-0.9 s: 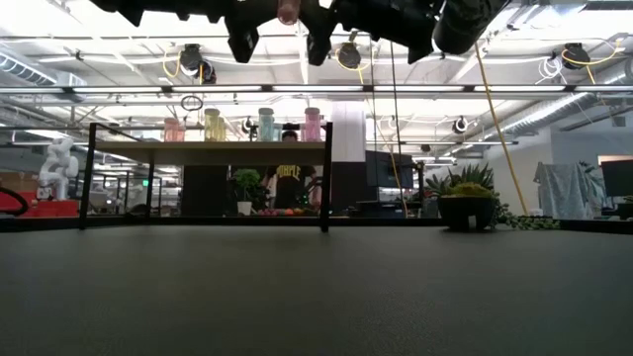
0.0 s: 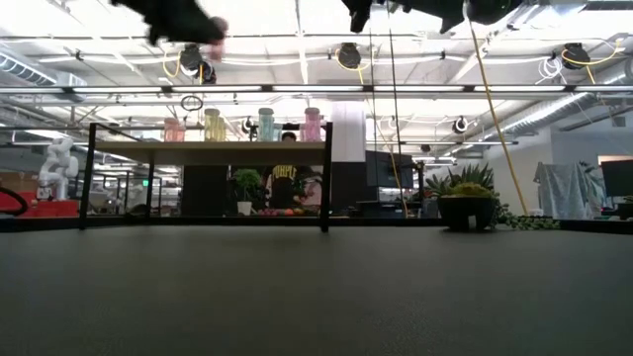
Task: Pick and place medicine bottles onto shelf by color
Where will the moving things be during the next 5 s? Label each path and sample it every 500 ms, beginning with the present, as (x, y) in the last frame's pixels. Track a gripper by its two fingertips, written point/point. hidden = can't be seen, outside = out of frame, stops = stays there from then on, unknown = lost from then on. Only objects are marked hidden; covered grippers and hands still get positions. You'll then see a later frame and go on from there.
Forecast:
pink medicine bottle: (218, 39) (189, 78) (160, 118) (155, 126) stops
left gripper: (220, 41)/(225, 36) (192, 80)/(197, 77) (165, 120)/(170, 118) (159, 126)/(168, 125) (161, 102)/(175, 96) (166, 43)/(179, 30) (164, 10)/(165, 8) (161, 20)/(162, 17) (143, 43)/(144, 41) (142, 63)/(143, 60) (153, 81)/(154, 78)
right gripper: outside outside outside outside outside outside (354, 34)/(357, 15) (424, 29)/(425, 23) (478, 40)/(478, 37) (483, 75)/(483, 72) (481, 75)/(481, 72)

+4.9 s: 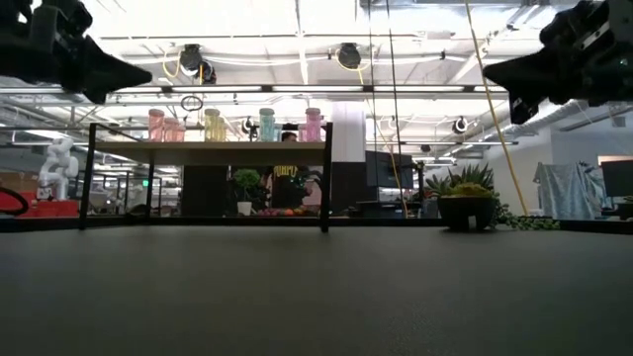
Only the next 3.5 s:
left gripper: (151, 79)/(152, 76) (158, 88)/(159, 85) (161, 96)/(162, 93) (163, 101)/(164, 98) stops

